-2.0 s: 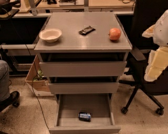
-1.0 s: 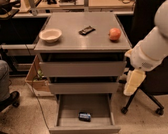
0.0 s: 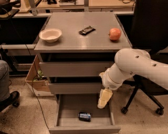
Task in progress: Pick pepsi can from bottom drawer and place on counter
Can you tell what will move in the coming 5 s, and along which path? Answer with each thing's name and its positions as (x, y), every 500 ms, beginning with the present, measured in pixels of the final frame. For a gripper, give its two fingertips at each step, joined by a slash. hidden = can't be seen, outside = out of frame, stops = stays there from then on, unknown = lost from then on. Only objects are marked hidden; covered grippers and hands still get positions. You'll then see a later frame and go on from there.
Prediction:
robot gripper with yellow fingers: (100, 107)/(100, 75) (98, 107)/(98, 75) (92, 108)/(93, 78) (87, 109)/(88, 82) (84, 112)/(85, 87) (82, 115)/(83, 91) (80, 117)/(81, 94) (79, 118)/(81, 96) (78, 119)/(82, 99) (78, 120)/(82, 101) (78, 122)/(82, 104)

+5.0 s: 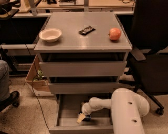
blue pepsi can: (85, 117) (85, 117) (85, 116) (85, 116) (83, 115) (83, 113) (87, 113) (91, 109) (94, 105) (97, 97) (102, 87)
robot gripper with yellow fingers: (78, 122)/(82, 104) (78, 123)/(83, 105) (79, 122)/(82, 106) (79, 119)/(81, 109) (78, 118)/(81, 108) (77, 116)/(80, 107) (80, 116)/(82, 107) (84, 112)/(87, 102) (87, 108)/(90, 98) (89, 100)/(93, 90) (93, 90)/(98, 78)

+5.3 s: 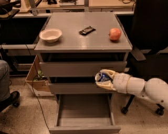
blue pepsi can: (105, 80) (106, 69) (105, 55) (103, 41) (100, 32) (97, 29) (96, 29) (96, 30) (95, 35) stops
robot gripper with yellow fingers: (96, 83)/(101, 71) (97, 71)/(102, 59) (96, 58)/(102, 45) (94, 43)/(101, 30) (91, 32)/(99, 21) (89, 26)/(98, 17) (89, 25)/(98, 18) (89, 25)/(99, 20) (88, 30)/(99, 25) (86, 37)/(109, 27) (96, 39)/(122, 23)

